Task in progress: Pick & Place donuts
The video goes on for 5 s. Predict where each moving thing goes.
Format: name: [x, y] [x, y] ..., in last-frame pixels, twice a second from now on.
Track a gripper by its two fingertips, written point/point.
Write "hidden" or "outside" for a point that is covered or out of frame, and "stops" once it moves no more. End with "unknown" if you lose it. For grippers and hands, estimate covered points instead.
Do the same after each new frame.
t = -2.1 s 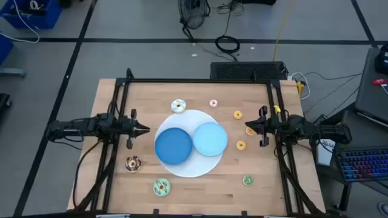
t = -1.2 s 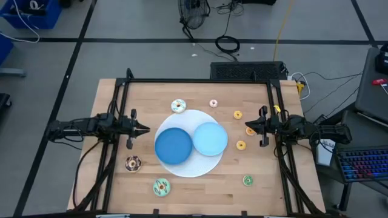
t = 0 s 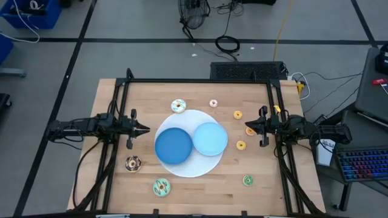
robot's left gripper: [151, 129]/[151, 131] [151, 129]/[151, 131] [151, 129]/[151, 131] [151, 129]/[151, 131] [151, 127]/[151, 129] [151, 125]/[151, 126] [149, 112]/[149, 113] [162, 97]/[163, 97] [174, 93]/[176, 97] [174, 98]/[177, 104] [177, 101]/[179, 107]

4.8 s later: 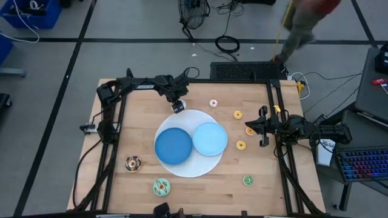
white donut with blue drizzle: [178, 106] [179, 102] [179, 107] [177, 125] [176, 137] stops
robot's left gripper: [176, 100]/[179, 106] [177, 100]/[179, 105] [176, 99]/[176, 100] [176, 126]/[176, 127] [176, 136]/[176, 136] [176, 135]/[176, 138] [176, 130]/[177, 138] [158, 130]/[161, 141] [147, 147]/[152, 155] [139, 165]/[144, 174] [133, 166]/[138, 173]

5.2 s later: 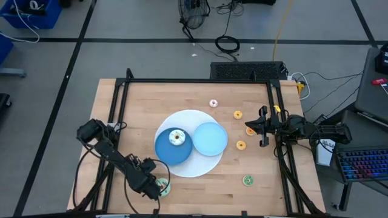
chocolate sprinkled donut: [133, 163] [133, 163] [133, 162] hidden hidden hidden hidden [165, 150] stops
robot's left gripper: [133, 166]/[138, 173] [132, 165]/[137, 173] [141, 168]/[143, 171] [141, 164]/[141, 164] [154, 149]/[154, 149] [167, 146]/[167, 146] [166, 148]/[166, 151] [164, 150]/[165, 155] [162, 155]/[163, 161] [169, 160]/[171, 165] [195, 172]/[195, 177]

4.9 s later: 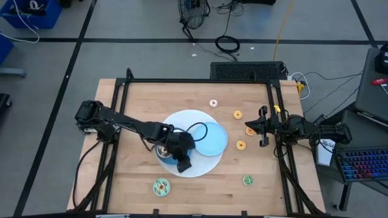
large mint green donut: [161, 187] hidden hidden hidden hidden hidden hidden [161, 187] [167, 176] [172, 164] [177, 155]
robot's left gripper: [190, 164]/[192, 168] [186, 184]/[186, 191] [168, 188]/[170, 195] [166, 194]/[167, 200] [162, 188]/[164, 195] [165, 188]/[166, 194] [164, 190]/[166, 196] [162, 189]/[164, 194] [163, 191]/[163, 192] [174, 176]/[174, 176] [181, 156]/[181, 157]

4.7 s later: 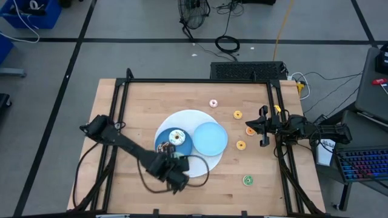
large mint green donut: [175, 160] [178, 152] [179, 150] [179, 151] [180, 151] [180, 151] [179, 151] hidden hidden [179, 151] [179, 151]
robot's left gripper: [178, 165]/[178, 165] [181, 153]/[181, 153] [178, 148]/[178, 148] [181, 152]/[181, 153] [186, 152]/[187, 155] [180, 149]/[181, 152] [180, 149]/[181, 154] [179, 148]/[182, 158] [180, 128]/[184, 141] [162, 113]/[169, 124] [159, 111]/[162, 121]

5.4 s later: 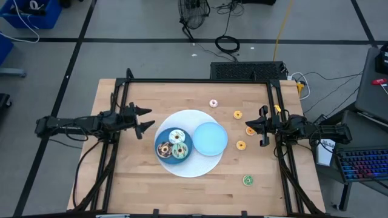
small pink donut: [213, 104] [213, 104] [213, 104] [213, 104] [213, 104] [213, 104] [213, 104] [212, 103] [212, 102] [210, 102] [207, 111]
robot's right gripper: [246, 123]/[246, 123] [246, 123]/[246, 123] [246, 123]/[246, 123] [255, 115]/[255, 115] [256, 113]/[256, 113] [231, 100]/[235, 96] [217, 95]/[223, 89] [211, 104]/[216, 98] [211, 105]/[215, 100] [211, 101]/[211, 100] [206, 122]/[206, 122]

